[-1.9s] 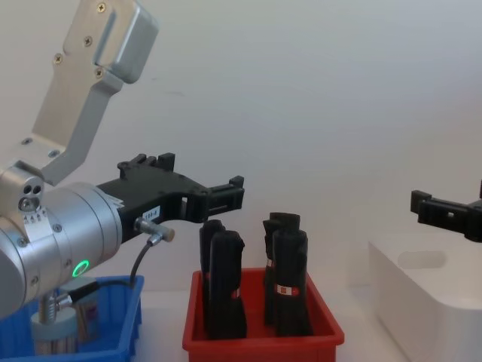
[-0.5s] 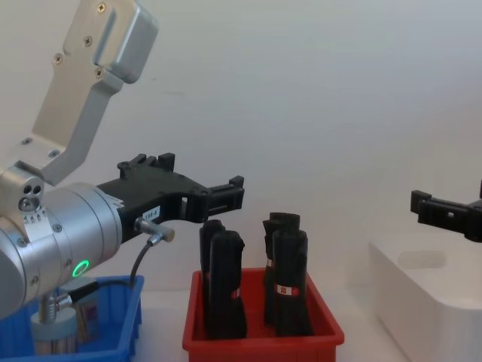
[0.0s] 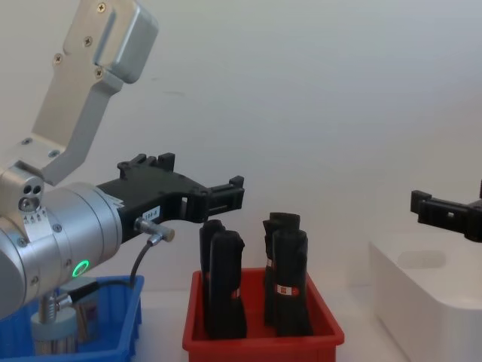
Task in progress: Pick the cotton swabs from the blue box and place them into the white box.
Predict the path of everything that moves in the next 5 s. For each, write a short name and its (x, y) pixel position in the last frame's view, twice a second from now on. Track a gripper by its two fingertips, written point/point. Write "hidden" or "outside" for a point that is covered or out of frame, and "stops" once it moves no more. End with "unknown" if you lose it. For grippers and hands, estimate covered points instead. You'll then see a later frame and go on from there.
cotton swab jar with blue lid: (56, 341) (56, 341) (56, 341) (56, 341) (56, 341) (54, 340) (53, 340) (51, 339) (47, 338) (55, 318) (84, 259)
left gripper: (238, 190)/(167, 164) (208, 203)/(139, 181) (179, 216)/(110, 198) (148, 235)/(82, 223) (116, 265)/(55, 258) (101, 283)/(45, 277) (91, 298)/(39, 291) (80, 313)/(33, 306) (73, 313)/(31, 309) (77, 290)/(36, 287) (108, 227)/(66, 225)

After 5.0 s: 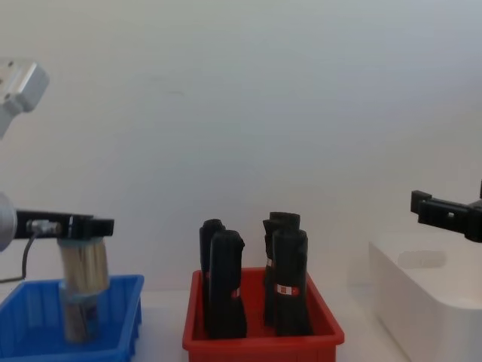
cotton swab jar with blue lid: (84, 259) (126, 217) (156, 202) (171, 195) (174, 194) (178, 192) (178, 192) stops
left gripper: (108, 227)/(66, 225) (154, 186)/(114, 179) (185, 170)/(147, 160) (200, 163)/(162, 152) (204, 161)/(165, 151) (208, 159)/(169, 149) (209, 158)/(169, 149) (209, 158)/(169, 149) (211, 159)/(166, 149) (213, 159)/(163, 150) (216, 159)/(159, 150)
right gripper: (417, 202)/(480, 189) (417, 202)/(480, 189) (417, 202)/(480, 189) (375, 211)/(439, 196) (305, 225)/(369, 206) (235, 239)/(299, 217) (188, 234)/(250, 212) (166, 222)/(227, 203) (162, 216)/(217, 200) (161, 211)/(209, 199) (161, 207)/(202, 198)

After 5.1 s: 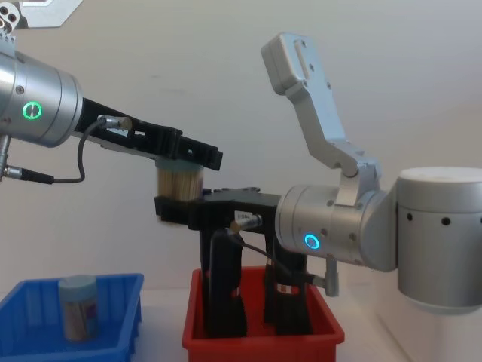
cotton swab jar with blue lid: (180, 189) (191, 190) (237, 189) (313, 179) (401, 178) (455, 226) (450, 315) hidden hidden hidden hidden
left gripper: (217, 159)/(158, 150) (217, 159)/(158, 150) (217, 159)/(158, 150) (217, 159)/(158, 150) (217, 159)/(158, 150) (217, 159)/(158, 150) (217, 159)/(158, 150) (217, 159)/(158, 150) (218, 163)/(159, 151) (222, 174)/(161, 156) (228, 183)/(164, 160)
right gripper: (161, 207)/(202, 198) (173, 209)/(213, 199) (218, 212)/(259, 202) (293, 204)/(336, 194) (379, 203)/(424, 193) (438, 220)/(480, 210) (445, 243)/(480, 233) (438, 247)/(480, 236) (436, 243)/(480, 231) (428, 226)/(480, 214) (421, 211)/(480, 198)

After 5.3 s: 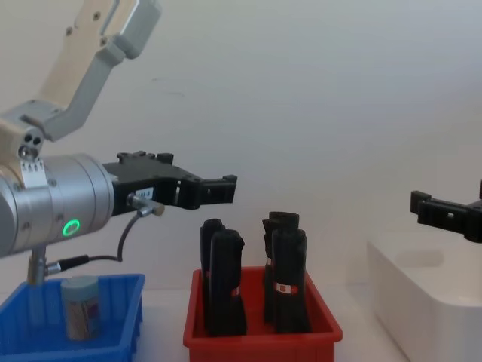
right gripper: (417, 202)/(480, 189) (417, 202)/(480, 189) (417, 202)/(480, 189) (417, 202)/(480, 189) (406, 208)/(471, 195) (380, 224)/(440, 209) (347, 241)/(399, 224) (317, 254)/(363, 235) (302, 258)/(343, 239) (286, 263)/(323, 242) (274, 266)/(306, 245)

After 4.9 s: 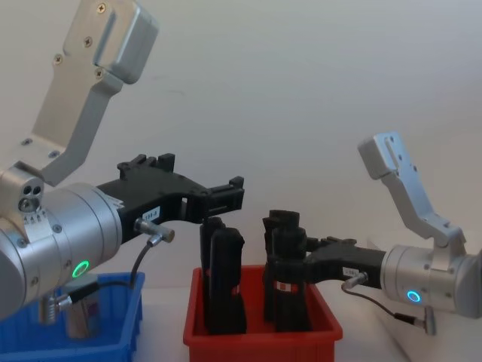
black garbage bag roll: (291, 284) (288, 281) (290, 271) (298, 239) (310, 209) (346, 180) (419, 176) (467, 181) hidden hidden (474, 303)
right gripper: (274, 266)/(307, 245) (272, 263)/(301, 246) (276, 250)/(304, 235) (290, 219)/(317, 205) (310, 190)/(336, 175) (348, 158)/(373, 144) (423, 150)/(440, 138) (471, 153)/(480, 142) outside outside outside

